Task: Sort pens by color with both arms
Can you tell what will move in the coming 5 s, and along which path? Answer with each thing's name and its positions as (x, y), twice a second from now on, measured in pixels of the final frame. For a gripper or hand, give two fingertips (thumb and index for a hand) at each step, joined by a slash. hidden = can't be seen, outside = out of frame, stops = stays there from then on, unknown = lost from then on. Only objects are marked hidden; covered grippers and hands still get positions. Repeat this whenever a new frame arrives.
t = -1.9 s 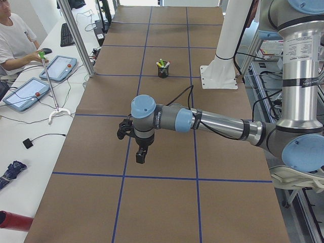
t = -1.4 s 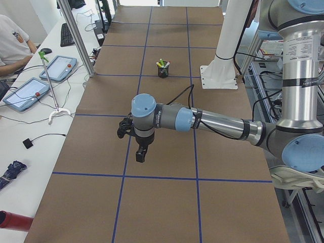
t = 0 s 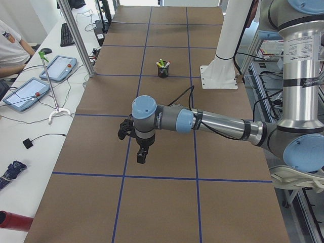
hand on the left: outside outside outside outside outside outside (31, 47)/(35, 48) (34, 48)/(38, 49) (39, 50)/(43, 49) (43, 52)/(48, 50) (45, 52)/(50, 50)
robot's right gripper: (159, 6)/(159, 2) (159, 6)/(159, 3) (157, 11)/(157, 8) (155, 18)/(155, 16) (155, 33)/(157, 31) (158, 45)/(160, 43) (159, 53)/(162, 49) (160, 63)/(162, 56) (162, 68)/(163, 61) (163, 67)/(164, 64) (163, 68)/(163, 65)

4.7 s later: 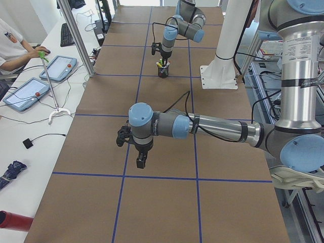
blue marker: hidden hidden hidden hidden (163, 67) (159, 60) (149, 55) (135, 52) (127, 50) (129, 53) (131, 56)
robot's right gripper: (163, 67)/(163, 66) (163, 69)/(163, 63) (162, 71)/(163, 61) (162, 67)/(162, 65) (163, 64)/(163, 62) (162, 56)/(162, 54) (151, 46)/(152, 44) (136, 43)/(136, 41) (129, 48)/(129, 46) (133, 52)/(133, 51) (136, 54)/(136, 53)

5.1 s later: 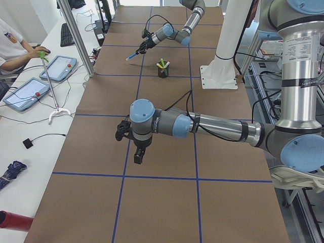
blue marker: (132, 56) (134, 60) (137, 63) hidden hidden hidden (137, 63) stops
hand on the left: (45, 52)/(51, 51) (45, 52)/(51, 51) (45, 52)/(51, 51) (38, 52)/(42, 52) (31, 53)/(34, 54) outside outside outside outside outside outside
robot's left gripper: (140, 161)/(146, 145) (140, 161)/(146, 144) (138, 160)/(145, 143) (135, 145)/(139, 129) (138, 113)/(140, 100) (149, 87)/(148, 76) (166, 74)/(164, 66) (165, 64)/(162, 56) (166, 63)/(162, 55) (168, 65)/(164, 58) (168, 65)/(165, 59)
robot's right gripper: (137, 54)/(137, 53) (138, 55)/(138, 54) (139, 57)/(140, 53) (143, 52)/(143, 46) (140, 39)/(141, 35) (141, 27)/(142, 23) (143, 25)/(143, 21) stops

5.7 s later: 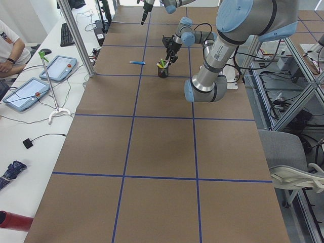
white marker with red cap: (165, 68) (165, 68) (165, 67) (168, 62) (163, 58) (149, 54) (138, 54) (129, 60) (126, 64) (129, 66) (131, 68)
hand on the right: (1, 66)/(1, 71) (1, 66)/(1, 72) (5, 65)/(6, 71) (17, 62)/(17, 67) (30, 54)/(30, 58) (43, 39)/(45, 40) (49, 32)/(52, 32) stops
robot's left gripper: (169, 65)/(166, 61) (170, 65)/(167, 61) (169, 64)/(168, 63) (171, 61)/(170, 59) (172, 54)/(171, 53) (158, 48)/(157, 46) (139, 52)/(139, 50) (130, 60)/(130, 58) (131, 62)/(131, 60) (132, 62)/(132, 61) (134, 65)/(133, 58)

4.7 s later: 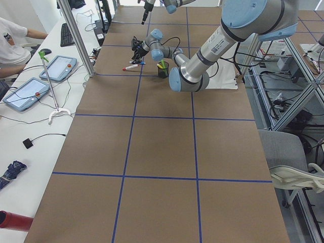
robot's left gripper: (133, 63)/(133, 61) (134, 64)/(134, 55) (136, 63)/(136, 53) (133, 71)/(134, 61) (127, 81)/(128, 70) (124, 87)/(125, 76) (125, 90)/(126, 78) (126, 92)/(127, 80) stops
robot's right gripper: (143, 25)/(144, 21) (143, 25)/(144, 21) (141, 28)/(143, 25) (143, 40)/(147, 38) (148, 46)/(153, 45) (152, 52)/(156, 51) (154, 56)/(159, 54) (158, 58)/(162, 56) (160, 60)/(163, 58) stops

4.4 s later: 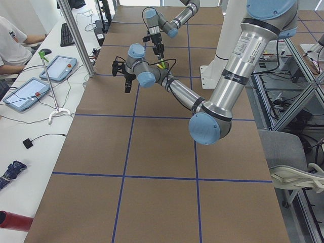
green marker: (164, 66) (163, 64) (162, 61) (161, 58) hidden hidden hidden hidden hidden hidden hidden
hand on the right: (45, 36)/(48, 35) (45, 36)/(48, 35) (45, 37)/(48, 36) (45, 37)/(48, 36) (45, 37)/(47, 36) (45, 37)/(47, 36) (45, 37)/(47, 36) (45, 37)/(47, 36) (45, 37)/(47, 36) (49, 32)/(52, 29) (49, 31)/(52, 30)
robot's right gripper: (160, 60)/(163, 59) (161, 61)/(163, 60) (161, 61)/(162, 60) (158, 52)/(159, 52) (152, 38)/(153, 38) (142, 35)/(143, 35) (140, 47)/(140, 46) (138, 58)/(138, 57) (136, 61)/(136, 60) (132, 65)/(132, 64) (132, 67)/(132, 66)

